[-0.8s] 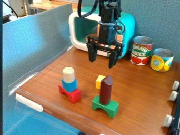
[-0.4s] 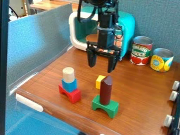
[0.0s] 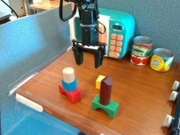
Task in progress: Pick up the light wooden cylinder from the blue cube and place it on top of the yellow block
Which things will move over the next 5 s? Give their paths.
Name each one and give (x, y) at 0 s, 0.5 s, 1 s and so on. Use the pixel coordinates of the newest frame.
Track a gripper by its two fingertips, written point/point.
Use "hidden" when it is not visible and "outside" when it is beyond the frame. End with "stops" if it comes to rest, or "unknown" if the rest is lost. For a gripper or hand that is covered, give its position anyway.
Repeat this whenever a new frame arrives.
light wooden cylinder: (69, 75) (69, 75) (69, 75) (69, 75) (69, 75) (74, 74) (94, 70) (97, 71) (100, 71) (102, 72) (102, 74)
blue cube: (69, 84) (69, 84) (69, 84) (69, 84) (69, 84) (71, 84) (74, 83) stops
black robot gripper: (79, 65)/(97, 68) (68, 64)/(85, 69) (57, 66)/(74, 72) (59, 69)/(76, 75) (64, 71)/(74, 75) (69, 70)/(80, 74) (89, 66)/(99, 71) (92, 67)/(102, 71) (95, 67)/(105, 71) (97, 69)/(107, 72) (97, 71)/(107, 74)

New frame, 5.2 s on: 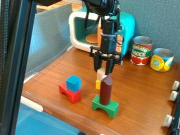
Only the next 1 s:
black robot gripper: (97, 71)/(107, 75) (97, 65)/(110, 70) (96, 59)/(113, 64)

